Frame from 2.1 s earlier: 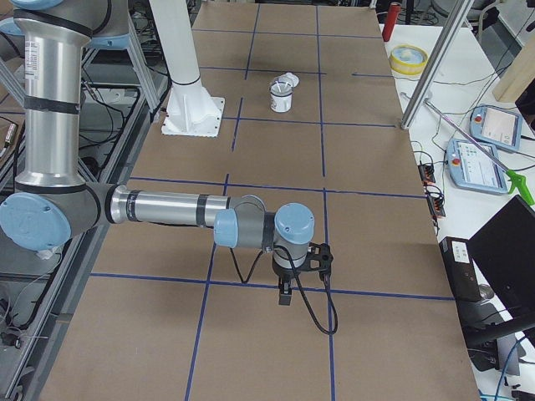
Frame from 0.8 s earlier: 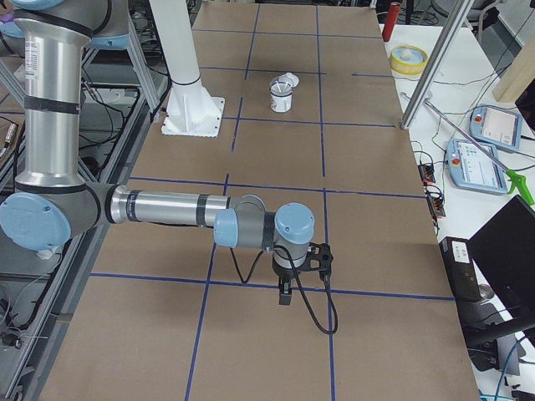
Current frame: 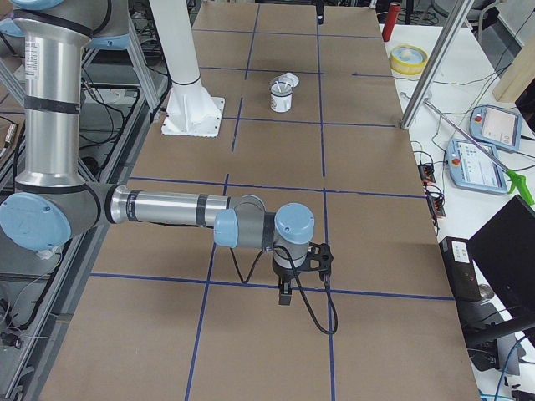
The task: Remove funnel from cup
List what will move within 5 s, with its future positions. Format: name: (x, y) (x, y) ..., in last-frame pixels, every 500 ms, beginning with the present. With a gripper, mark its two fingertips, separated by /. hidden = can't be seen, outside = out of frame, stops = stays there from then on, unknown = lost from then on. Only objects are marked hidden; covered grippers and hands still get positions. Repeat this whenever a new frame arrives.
clear funnel: (281, 88) (281, 88) (281, 88) (281, 88) (281, 87) (281, 85) (281, 68) (305, 70) (330, 71) (354, 72) (353, 76)
robot's left gripper: (319, 26)/(318, 29) (303, 59)/(308, 65) (289, 82)/(294, 92) (283, 91)/(288, 102) (283, 94)/(286, 101) (283, 94)/(283, 95) (284, 76)/(284, 76) (308, 53)/(308, 53) (340, 55)/(341, 55) (357, 66)/(358, 66) (354, 77)/(354, 77)

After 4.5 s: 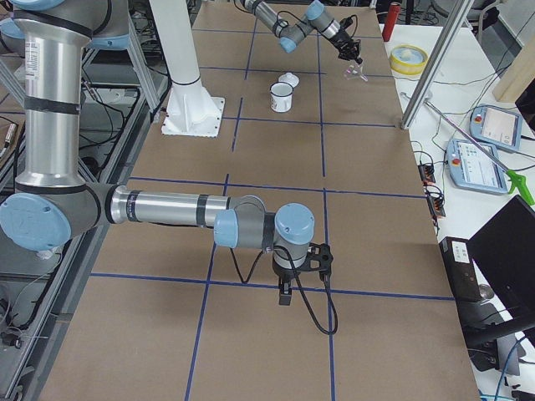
clear funnel: (354, 72) (353, 76) (351, 81) (349, 85) stops
robot's left gripper: (357, 66)/(358, 66) (354, 77)/(354, 77) (353, 78)/(354, 78) (350, 68)/(358, 64) (336, 61)/(345, 60) (311, 52)/(315, 58) (292, 66)/(293, 74) (284, 74)/(284, 83) (284, 75)/(284, 84) (284, 76)/(284, 84) (287, 74)/(288, 81)

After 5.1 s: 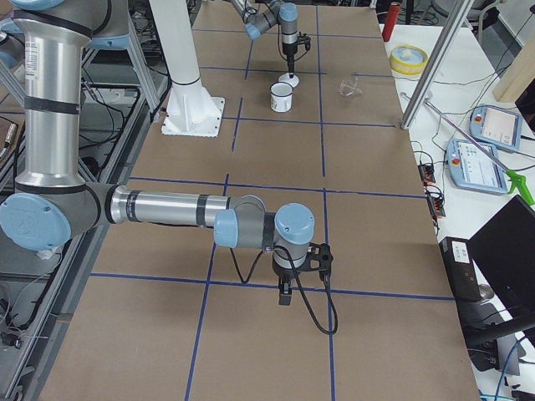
white lid with knob: (288, 80) (288, 80) (288, 79) (288, 77) (288, 73) (291, 66) (288, 74) (285, 81) (283, 84) stops
robot's left gripper: (288, 73)/(289, 81) (288, 74)/(289, 81) (288, 75)/(289, 82) (288, 77)/(288, 80) (287, 69)/(288, 73) (291, 60)/(292, 64) (287, 73)/(289, 77) (282, 79)/(284, 83) stops

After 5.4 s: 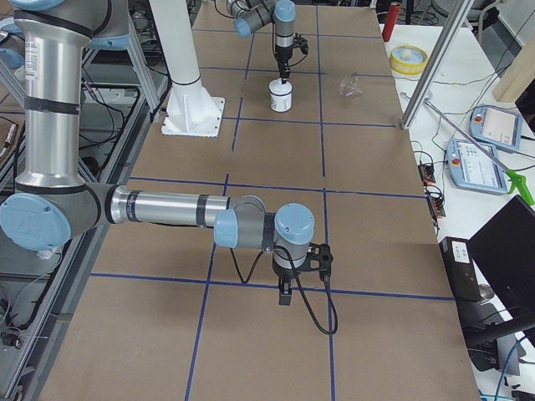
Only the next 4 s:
robot's left gripper: (280, 82)/(281, 86) (280, 83)/(282, 87) (280, 83)/(282, 87) (282, 76)/(286, 87) (297, 52)/(298, 61) (307, 15)/(308, 22) outside/(297, 1) outside outside

